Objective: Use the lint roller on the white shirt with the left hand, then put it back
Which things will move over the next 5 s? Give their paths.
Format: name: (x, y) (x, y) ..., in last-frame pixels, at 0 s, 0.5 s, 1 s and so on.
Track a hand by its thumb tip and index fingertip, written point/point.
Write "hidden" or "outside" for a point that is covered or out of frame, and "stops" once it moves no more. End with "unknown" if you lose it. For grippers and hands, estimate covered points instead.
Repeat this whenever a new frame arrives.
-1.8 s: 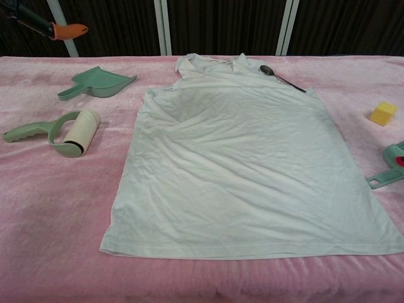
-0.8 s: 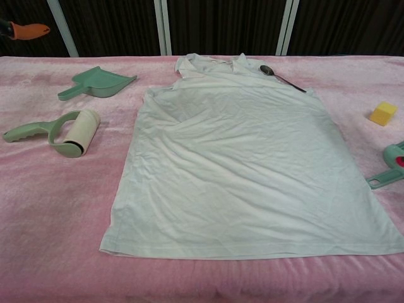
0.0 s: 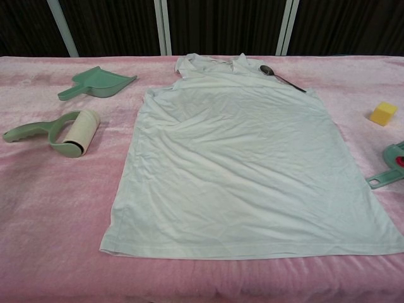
green lint roller: (58, 133) (58, 133) (58, 133) (58, 133) (58, 133) (58, 132) (55, 127) (70, 107) (108, 88) (134, 102) (149, 121)
left robot hand: outside (0, 114)/(20, 86) (25, 127)/(41, 105) (31, 132)/(45, 115) (37, 133)/(47, 119) (40, 134)/(48, 121) (38, 130)/(44, 117) (50, 109)/(56, 95) (88, 87)/(94, 75) (118, 98)/(124, 87) (133, 117)/(140, 106)

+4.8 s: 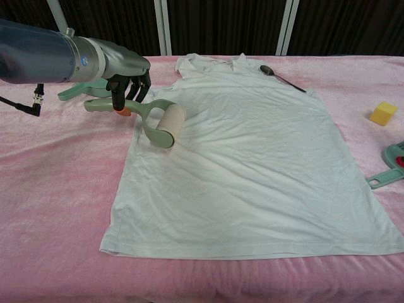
green lint roller: (146, 119) (153, 125) (174, 129) (209, 132) (217, 134) (177, 131) (139, 127) (132, 128) (167, 128) (214, 136) (214, 141)
left robot hand: (130, 114)/(137, 104) (137, 121)/(144, 110) (160, 124)/(166, 114) (196, 128)/(202, 117) (201, 131)/(208, 118) (159, 130)/(167, 117) (121, 126)/(129, 114) (117, 128)/(124, 115) (152, 128)/(160, 114) (194, 136)/(205, 122) (194, 141)/(205, 126)

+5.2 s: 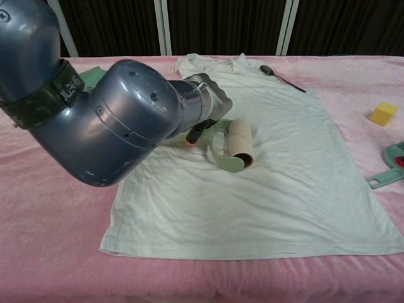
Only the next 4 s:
green lint roller: (214, 143) (157, 141) (124, 133) (102, 124) (73, 122) (64, 131) (60, 137) stops
left robot hand: (193, 143)/(205, 128) (136, 141)/(149, 126) (105, 133)/(116, 119) (85, 127)/(94, 112) (55, 127)/(62, 111) (45, 138)/(59, 117) (30, 137)/(57, 105) (15, 124)/(54, 80) outside

